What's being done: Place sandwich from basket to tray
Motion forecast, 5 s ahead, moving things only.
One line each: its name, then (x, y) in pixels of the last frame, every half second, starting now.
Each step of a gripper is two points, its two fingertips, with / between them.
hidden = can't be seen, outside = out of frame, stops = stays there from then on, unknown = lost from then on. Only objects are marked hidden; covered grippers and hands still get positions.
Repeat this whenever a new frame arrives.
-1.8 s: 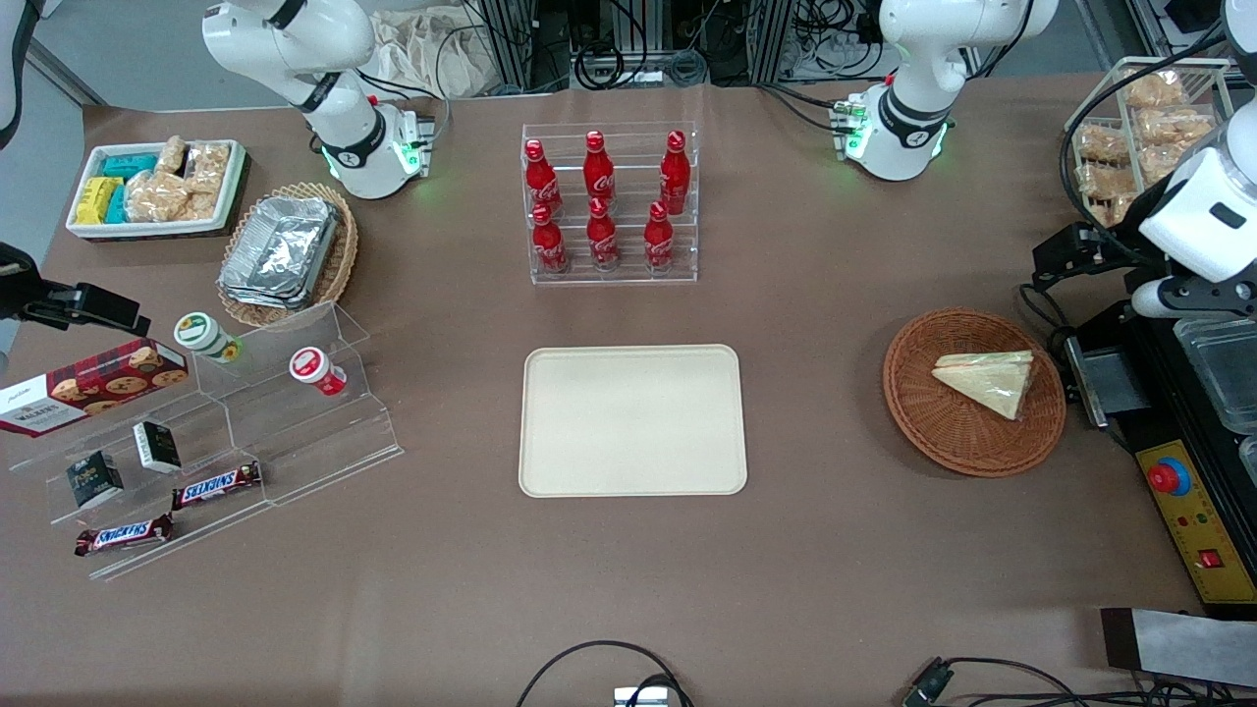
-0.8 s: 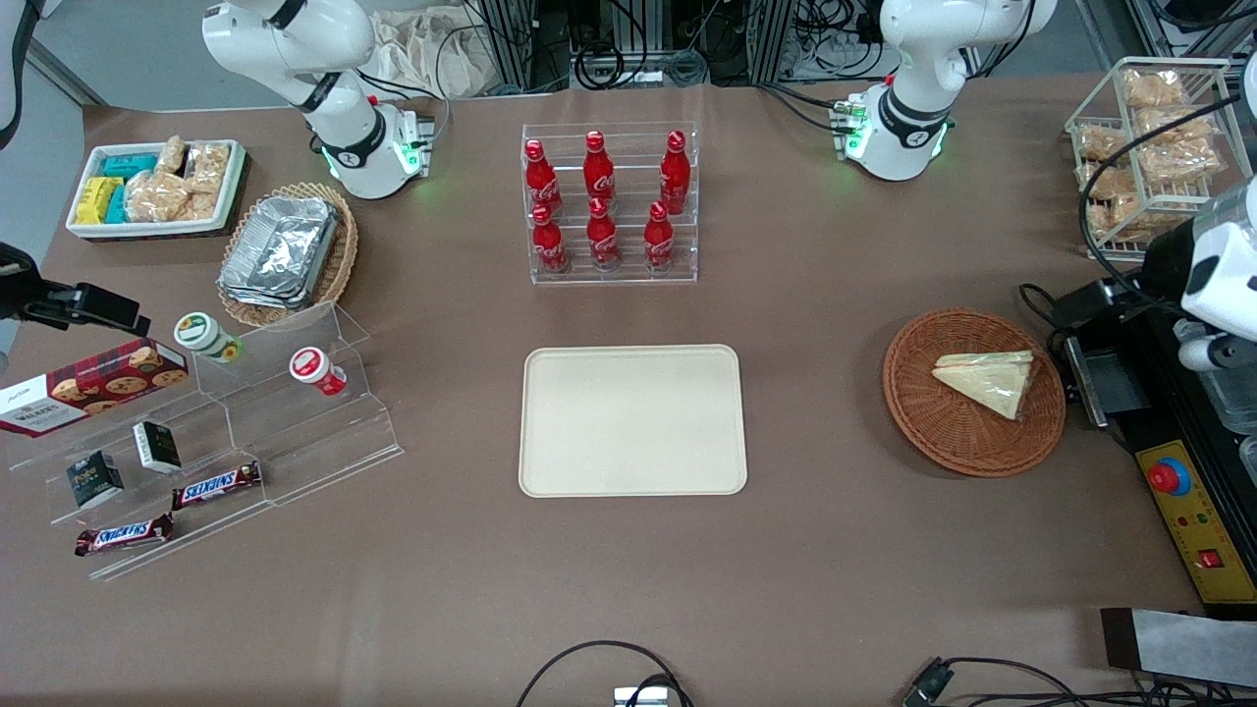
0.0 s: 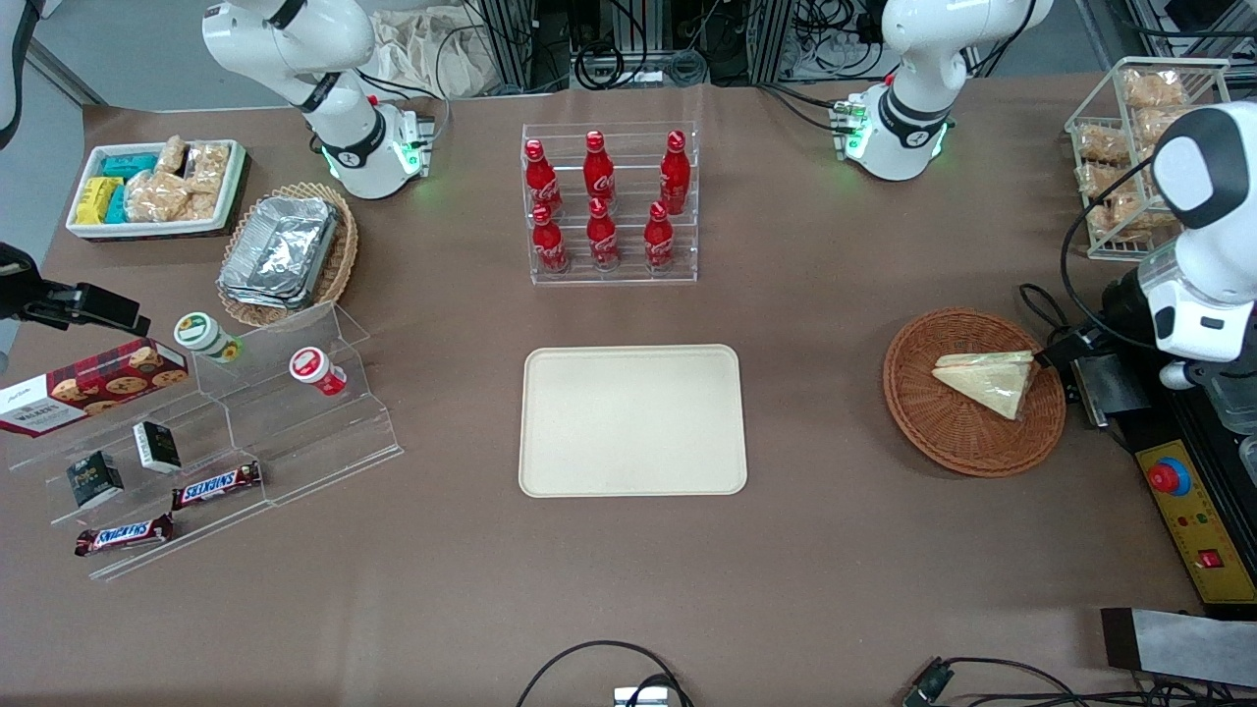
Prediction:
triangular sandwich: (988, 379) (988, 379) (988, 379) (988, 379) (986, 381) (984, 385) (980, 375) (965, 348) (888, 339) (817, 339) (773, 358)
gripper: (1042, 360)/(1086, 328) (1031, 373)/(1061, 338) (1019, 391)/(1043, 355) (1014, 397)/(1034, 361) (1002, 399)/(1020, 363) (995, 394)/(1004, 377) (1001, 384)/(1007, 376) (985, 345)/(997, 340) (890, 329)/(905, 328) (812, 335)/(826, 335) (778, 353)/(788, 352)

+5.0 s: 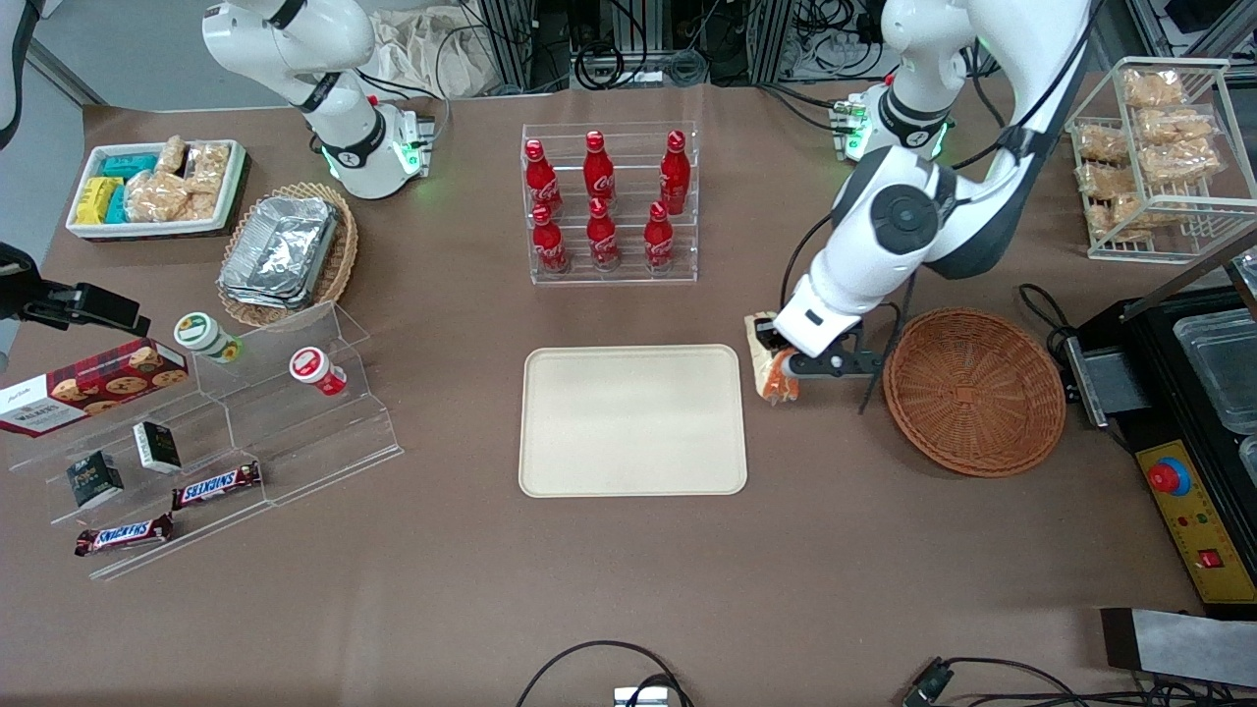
triangular sandwich: (772, 359) (758, 388) (722, 398) (712, 404) (699, 401) (697, 401) (697, 401) hidden (697, 401) stops
gripper: (776, 353)/(785, 353) (752, 384)/(761, 383) (712, 393)/(721, 392) (712, 405)/(721, 405) (691, 400)/(700, 401) (686, 401)/(702, 402) (669, 402)/(720, 402) (679, 415)/(733, 412) (700, 433)/(758, 425) (758, 447)/(821, 434) (822, 441)/(890, 428)

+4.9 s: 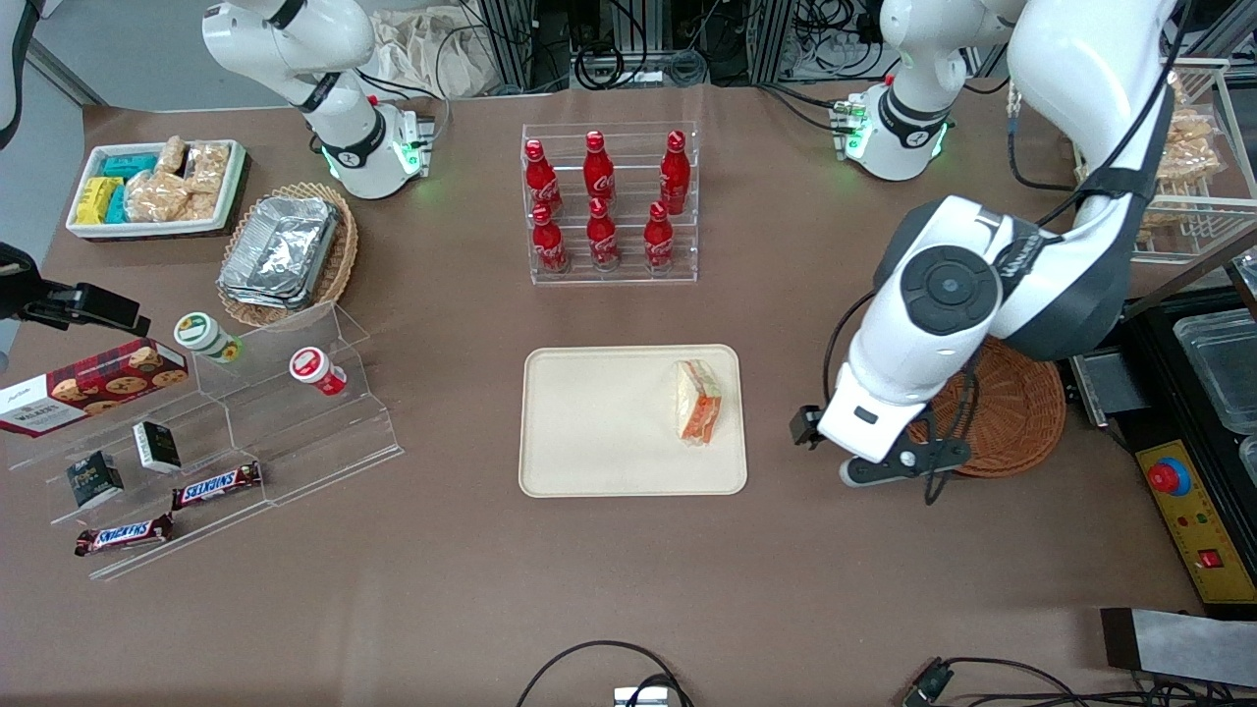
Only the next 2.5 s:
gripper: (815, 443)/(882, 429) (893, 431)/(965, 422) (989, 406)/(1069, 402) (1012, 372)/(1093, 366) (1053, 304)/(1136, 296) (1052, 261)/(1135, 256)

